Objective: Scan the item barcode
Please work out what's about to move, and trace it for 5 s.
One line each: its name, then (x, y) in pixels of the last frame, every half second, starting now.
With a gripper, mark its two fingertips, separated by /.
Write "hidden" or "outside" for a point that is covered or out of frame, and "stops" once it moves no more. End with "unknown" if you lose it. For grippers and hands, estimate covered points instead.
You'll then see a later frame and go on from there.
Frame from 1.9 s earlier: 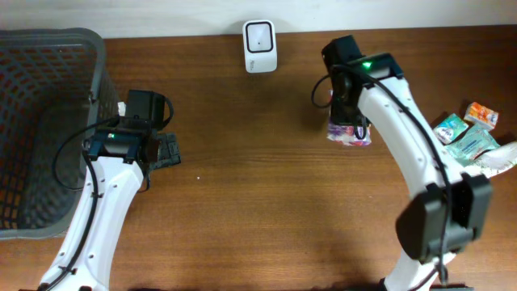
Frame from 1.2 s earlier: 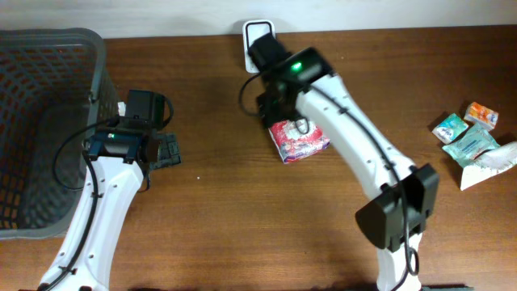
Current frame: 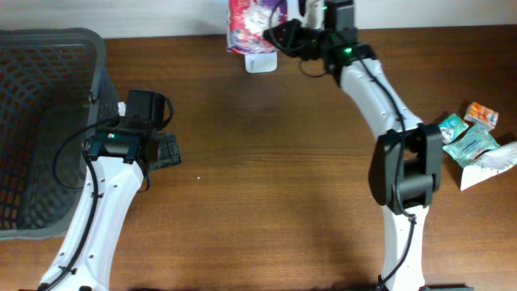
red and purple packet: (256, 23) (258, 31) (414, 65) (452, 112) stops
right gripper: (265, 36)/(264, 33) (265, 44)/(265, 40) (426, 74)/(427, 70) (453, 91)/(452, 86) (405, 148)/(402, 142) (357, 188)/(355, 184) (357, 188)/(365, 184) (359, 182)/(384, 178) (362, 176)/(403, 173) (364, 174)/(414, 171) (366, 173)/(416, 171)

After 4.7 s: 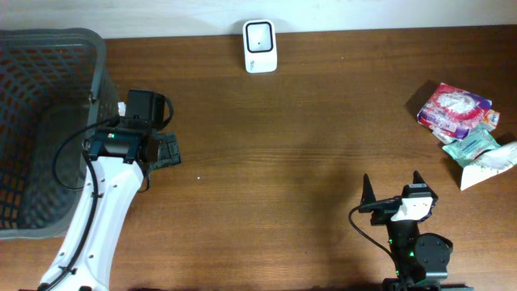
left gripper: (128, 155)/(173, 150) (128, 155)/(173, 150) (128, 155)/(173, 150) (128, 155)/(173, 150) (128, 155)/(173, 150) (128, 155)/(173, 150) (124, 156)/(170, 150) (124, 158)/(180, 164) (141, 169)/(196, 179) (170, 185)/(215, 195) (124, 182)/(173, 179)

